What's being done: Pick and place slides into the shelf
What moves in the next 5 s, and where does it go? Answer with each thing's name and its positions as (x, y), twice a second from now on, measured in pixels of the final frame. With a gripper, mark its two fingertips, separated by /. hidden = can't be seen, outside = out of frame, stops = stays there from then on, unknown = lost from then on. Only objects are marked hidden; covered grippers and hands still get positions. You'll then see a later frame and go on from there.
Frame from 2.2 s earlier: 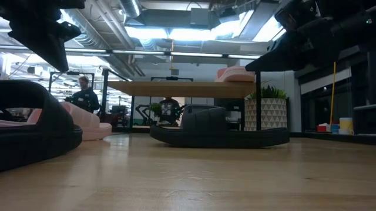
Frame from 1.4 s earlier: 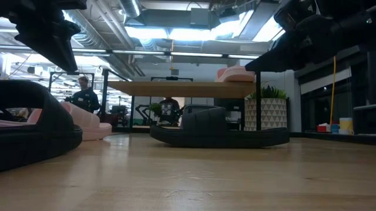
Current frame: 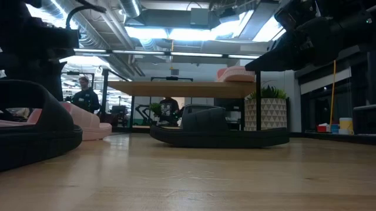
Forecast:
pink slide sandal: (54, 123) (54, 122) (54, 121) (54, 119) (54, 116) (60, 86) (83, 49) (126, 33) (160, 32) (182, 44) (190, 52)
robot's left gripper: (61, 103)/(53, 108) (65, 108)/(59, 112) (67, 108)/(61, 112) (66, 110)/(65, 111) (65, 110)/(65, 110) (78, 83)/(78, 83) (107, 50)/(107, 50) (142, 27)/(142, 27) (170, 26)/(170, 26) (184, 38)/(184, 38) (191, 36)/(191, 37)
robot's right gripper: (246, 67)/(246, 67) (246, 67)/(246, 68) (247, 69)/(247, 69) (247, 69)/(247, 69) (247, 69)/(247, 69) (247, 62)/(247, 62) (268, 42)/(268, 43) (271, 51)/(271, 51) (279, 55)/(279, 55) stops

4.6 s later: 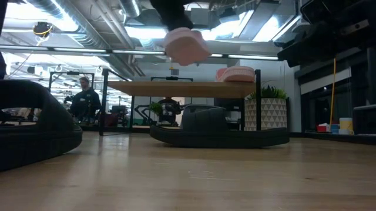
pink slide sandal: (186, 46) (190, 53) (192, 59) (193, 62) (194, 63) (192, 67) (191, 71) (193, 70) (198, 73) stops
robot's left gripper: (187, 38)/(187, 38) (191, 39)/(191, 39) (191, 50)/(191, 50) (192, 53)/(192, 53) (189, 58)/(189, 58) (192, 66)/(192, 66) (191, 68)/(191, 68) (195, 65)/(195, 66) (195, 63)/(197, 66) (198, 58)/(201, 62) (195, 49)/(198, 53)

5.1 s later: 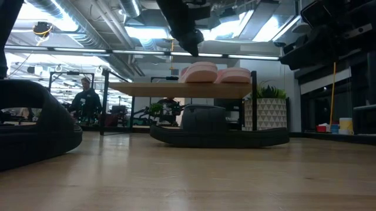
robot's left gripper: (193, 52)/(196, 55) (195, 57)/(197, 60) (193, 61)/(194, 64) (192, 65)/(194, 68) (192, 66)/(194, 69) (194, 67)/(194, 68) (194, 68)/(194, 68) (195, 65)/(195, 65) (201, 65)/(201, 65) stops

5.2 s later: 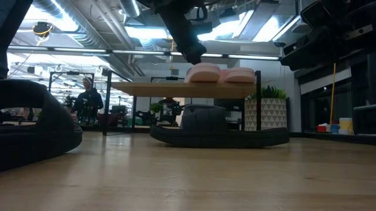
robot's left gripper: (201, 66)/(201, 67) (203, 64)/(203, 65) (206, 64)/(207, 65) (207, 57)/(207, 59) (186, 21)/(187, 22) (157, 28)/(157, 28) (130, 31)/(130, 31) (112, 46)/(112, 46) (109, 45)/(109, 45) stops
robot's right gripper: (284, 60)/(282, 61) (284, 60)/(282, 61) (284, 60)/(282, 61) (284, 60)/(282, 61) (283, 57)/(281, 58) (281, 39)/(280, 39) (260, 35)/(260, 35) (224, 52)/(224, 52) (222, 69)/(217, 66) (229, 91)/(222, 84) (218, 115)/(211, 107)

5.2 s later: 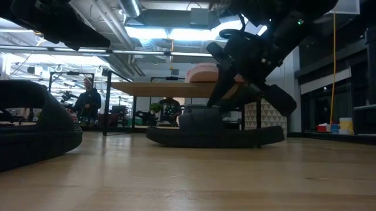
black slide sandal: (213, 131) (213, 131) (208, 131) (203, 131) (201, 131) (200, 131) (199, 131) (197, 130) (195, 121) (176, 88) (167, 66)
robot's left gripper: (109, 44)/(109, 44) (109, 44)/(109, 44) (109, 44)/(109, 44) (109, 44)/(109, 44) (109, 44)/(109, 44) (109, 44)/(109, 44) (109, 45)/(109, 44) (109, 45)/(109, 44) (109, 44)/(109, 44) (110, 43)/(110, 42) (119, 11)/(119, 11)
robot's right gripper: (216, 115)/(209, 107) (218, 117)/(211, 110) (210, 112)/(204, 104) (201, 104)/(195, 96) (206, 110)/(200, 103) (206, 117)/(199, 109) (197, 115)/(191, 107) (195, 114)/(192, 110) (194, 104)/(194, 104) (177, 75)/(177, 75) (171, 53)/(171, 53)

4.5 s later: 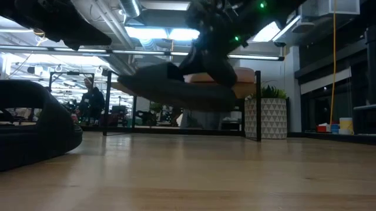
black slide sandal: (176, 88) (167, 66) (162, 53) (164, 49) (165, 47) (166, 47) (163, 49) (161, 47) (161, 46) (160, 48) (158, 47)
robot's left gripper: (110, 43)/(110, 42) (119, 11)/(119, 11) outside outside (163, 16)/(166, 21) (163, 25)/(166, 30) (161, 26)/(164, 32) (160, 27)/(161, 30) (160, 28)/(161, 30) (159, 30)/(160, 33) (157, 33)/(158, 36)
robot's right gripper: (177, 75)/(177, 75) (171, 53)/(171, 53) (168, 40)/(168, 40) (171, 32)/(171, 32) (173, 34)/(173, 34) (173, 34)/(173, 34) (170, 34)/(171, 33) (170, 33)/(170, 33) stops

